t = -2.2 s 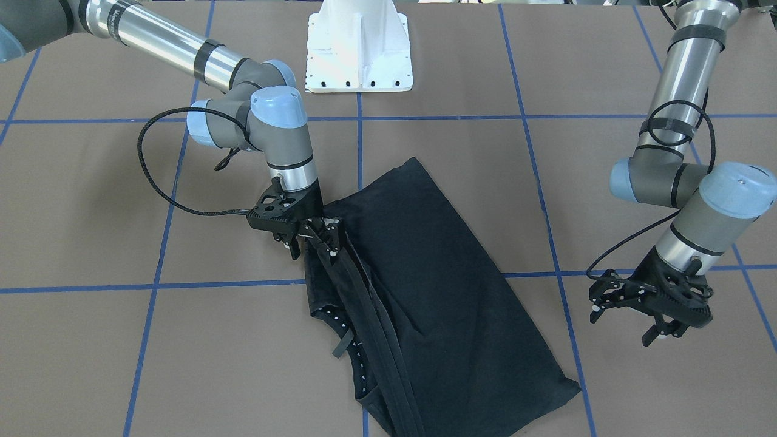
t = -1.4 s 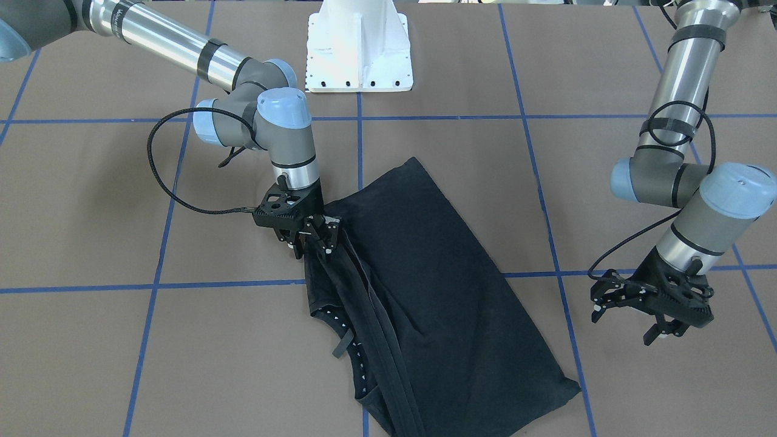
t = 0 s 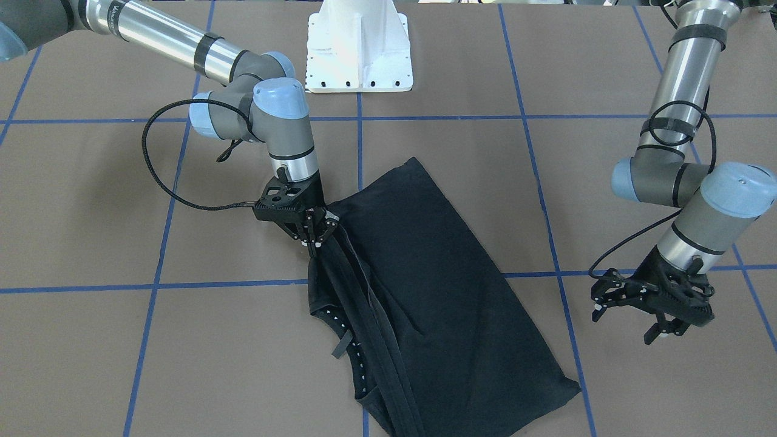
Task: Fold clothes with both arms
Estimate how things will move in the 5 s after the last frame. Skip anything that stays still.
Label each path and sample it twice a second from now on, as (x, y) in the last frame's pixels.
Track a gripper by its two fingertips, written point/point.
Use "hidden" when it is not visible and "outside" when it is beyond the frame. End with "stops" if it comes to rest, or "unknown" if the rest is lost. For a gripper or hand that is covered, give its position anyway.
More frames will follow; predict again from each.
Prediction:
black T-shirt: (427, 311) (413, 299) (399, 287) (392, 280) (392, 280) (392, 280) (392, 280) (386, 280) stops
robot's right gripper: (316, 255)/(315, 255) (313, 211)/(312, 211) (310, 179)/(309, 179) (332, 178)/(304, 179) (360, 189)/(319, 189) (352, 203)/(332, 202) (335, 203)/(335, 203) (298, 198)/(298, 198) (283, 202)/(282, 202) (317, 186)/(284, 186) (329, 161)/(289, 158)

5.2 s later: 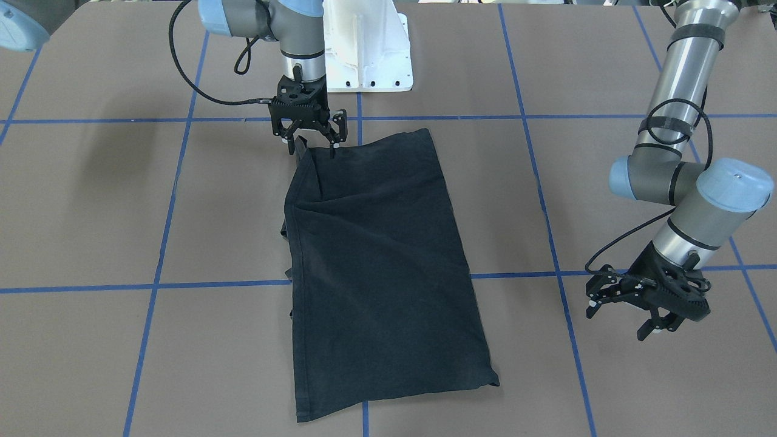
robot's left gripper: (636, 337)/(589, 316) (636, 336)/(589, 315) (636, 336)/(589, 315) (635, 336)/(588, 315) (632, 335)/(585, 314) (596, 303)/(553, 283) (500, 201)/(465, 185) (448, 152)/(416, 144) (431, 139)/(407, 136) (419, 131)/(400, 130) (417, 134)/(402, 134)
robot's right gripper: (331, 156)/(293, 153) (314, 158)/(303, 157) (304, 160)/(304, 160) (272, 159)/(272, 159) (270, 160)/(265, 159) (291, 163)/(257, 161) (285, 158)/(243, 162) (268, 158)/(226, 163) stops

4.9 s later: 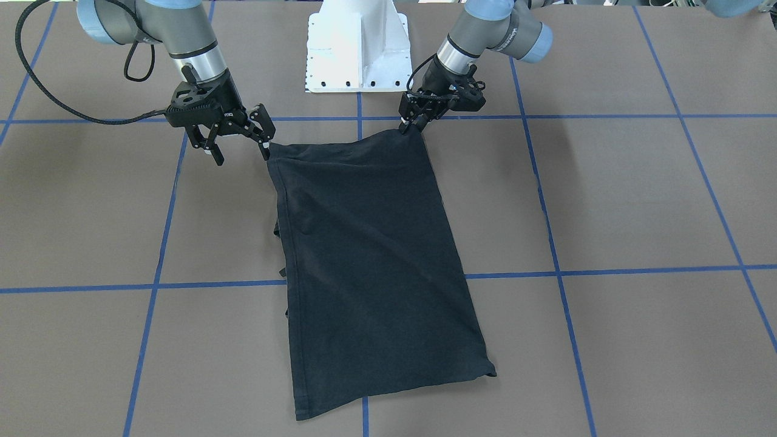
robot's left gripper: (416, 133)/(402, 133) (417, 135)/(404, 135) (416, 135)/(407, 135) (414, 132)/(414, 132) (416, 126)/(416, 126) (416, 125)/(416, 125) stops
robot's right gripper: (266, 159)/(224, 164) (266, 159)/(224, 164) (266, 159)/(224, 164) (269, 160)/(227, 164) (302, 161)/(266, 159) (313, 161)/(283, 154) (323, 170)/(294, 161) (322, 171)/(293, 162) (319, 175)/(296, 167) (314, 174)/(308, 172) (314, 170)/(312, 169)

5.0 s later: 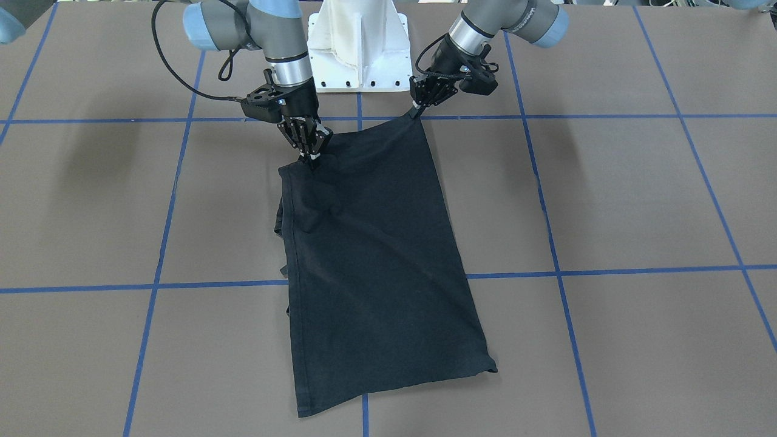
black T-shirt: (379, 269) (371, 245) (364, 221) (356, 197) (356, 210) (355, 228) (355, 240) (356, 245) (356, 249) stops
robot's left gripper: (413, 119)/(412, 119) (416, 87)/(416, 87) (421, 62)/(420, 62) (415, 95)/(415, 95) (427, 147)/(427, 147) (440, 200)/(440, 200) (438, 236)/(438, 236) (445, 258)/(445, 258) (453, 276)/(442, 276) (494, 264)/(451, 255) (508, 256)/(462, 243)
robot's right gripper: (314, 168)/(312, 167) (315, 105)/(314, 105) (314, 78)/(313, 78) (309, 110)/(307, 109) (307, 150)/(305, 149) (295, 174)/(293, 173) (308, 213)/(307, 212) (312, 248)/(310, 247) (313, 284)/(304, 280) (327, 272)/(288, 259) (356, 231)/(314, 222)

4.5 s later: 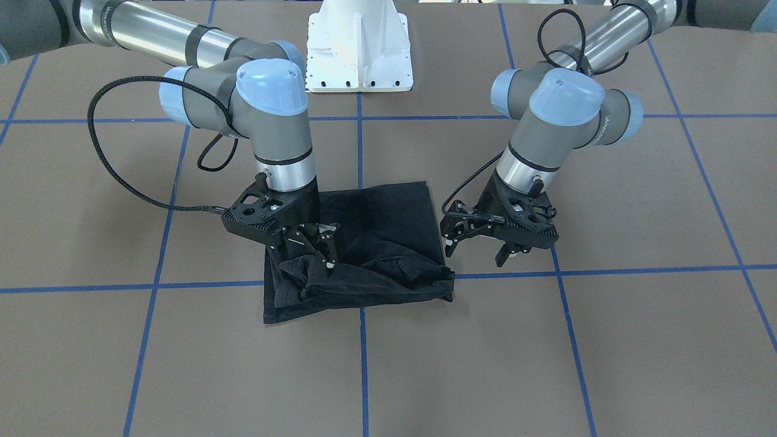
robot's left gripper: (492, 265)/(450, 257) (508, 256)/(462, 243) (509, 254)/(463, 241) (510, 253)/(463, 240) (509, 250)/(462, 237) (526, 240)/(477, 227) (621, 213)/(565, 197) (766, 197)/(701, 183) outside outside outside/(772, 137)
robot's right gripper: (325, 275)/(288, 262) (355, 232)/(313, 223) (343, 233)/(327, 230) (330, 276)/(330, 276) (312, 348)/(312, 348) (289, 343)/(277, 341) (187, 261)/(134, 260) (5, 200)/outside outside outside outside

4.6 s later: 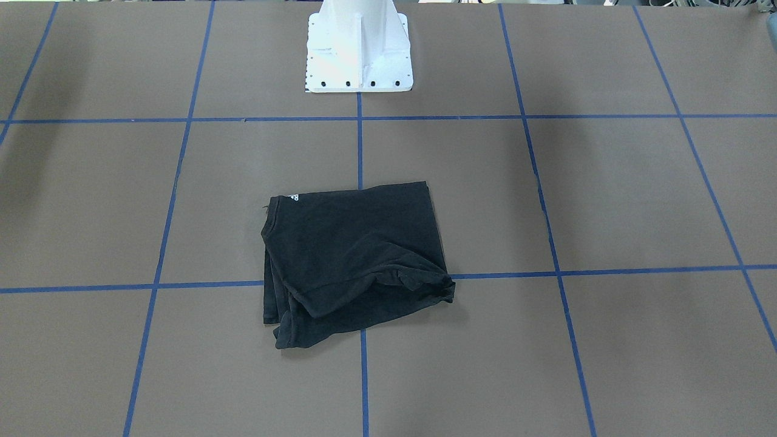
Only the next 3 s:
robot's left gripper: outside outside/(770, 133) outside outside stops

